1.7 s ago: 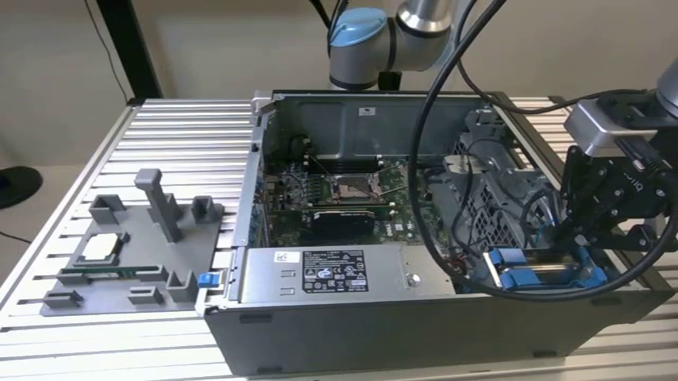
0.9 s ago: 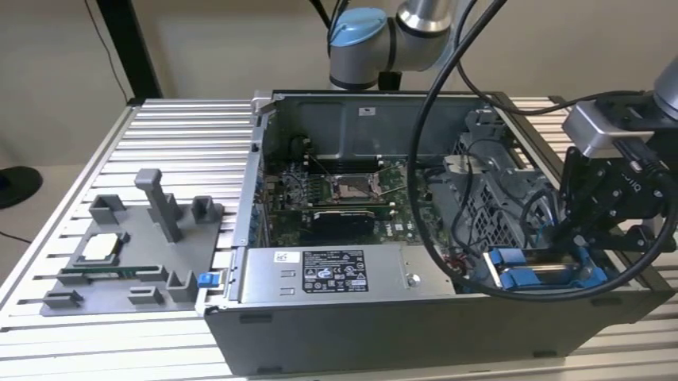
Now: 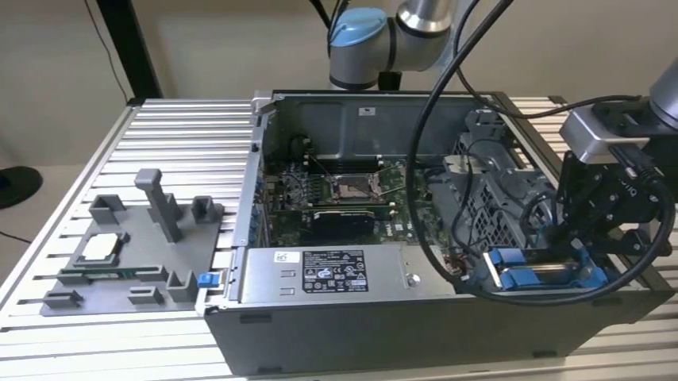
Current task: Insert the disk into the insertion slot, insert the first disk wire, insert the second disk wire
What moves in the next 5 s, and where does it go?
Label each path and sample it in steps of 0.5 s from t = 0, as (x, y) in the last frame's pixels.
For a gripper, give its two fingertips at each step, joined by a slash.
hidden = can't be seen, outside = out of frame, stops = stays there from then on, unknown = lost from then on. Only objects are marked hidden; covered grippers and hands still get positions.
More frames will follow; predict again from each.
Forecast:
gripper: (559, 245)/(559, 245) (557, 247)/(557, 247) (556, 248)/(556, 248) (556, 247)/(556, 247) (564, 237)/(564, 237) (573, 226)/(573, 226) (576, 225)/(576, 225) (585, 224)/(585, 224) (589, 223)/(589, 223) (575, 187)/(622, 251) (573, 189)/(619, 253)

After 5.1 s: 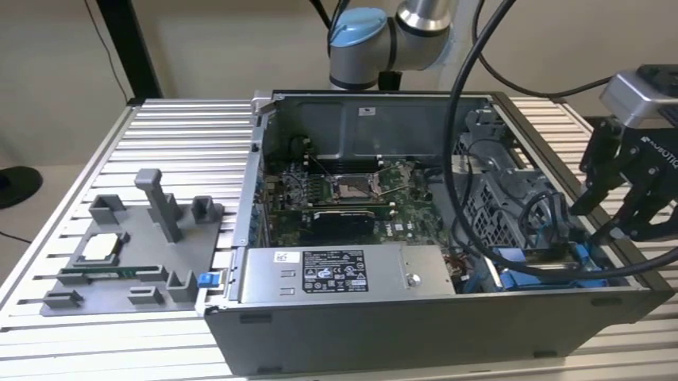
gripper: (573, 190)/(619, 254) (572, 193)/(618, 257) (571, 194)/(617, 258) (569, 196)/(614, 259) (569, 196)/(613, 258) (582, 231)/(582, 231) (582, 230)/(582, 230) (582, 230)/(582, 230) (583, 226)/(583, 226) (581, 223)/(581, 223) (576, 221)/(576, 221)

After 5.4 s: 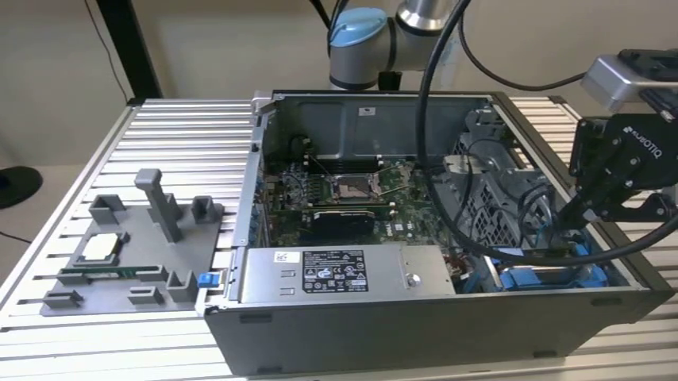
gripper: (569, 221)/(569, 221) (560, 222)/(560, 222) (550, 223)/(550, 223) (555, 223)/(555, 223) (560, 224)/(560, 224) (556, 225)/(556, 225) (555, 228)/(555, 228) stops

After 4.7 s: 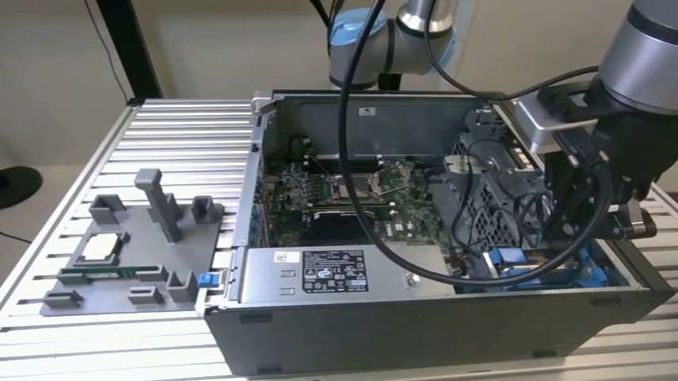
gripper: (555, 232)/(555, 232) (555, 234)/(555, 234) (553, 236)/(553, 236) (552, 238)/(552, 238) (552, 239)/(552, 239) (551, 240)/(551, 240) (550, 241)/(550, 241) (549, 242)/(549, 242) (548, 244)/(548, 244) (547, 246)/(547, 246) (543, 239)/(552, 253)

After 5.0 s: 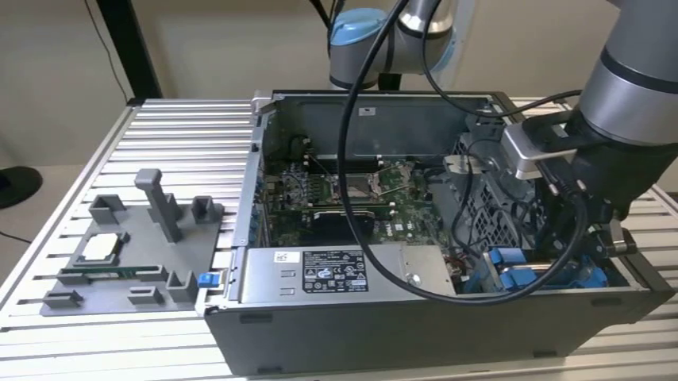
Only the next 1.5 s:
gripper: (543, 239)/(552, 253) (533, 210)/(571, 274) (540, 200)/(580, 265) (550, 183)/(595, 249)

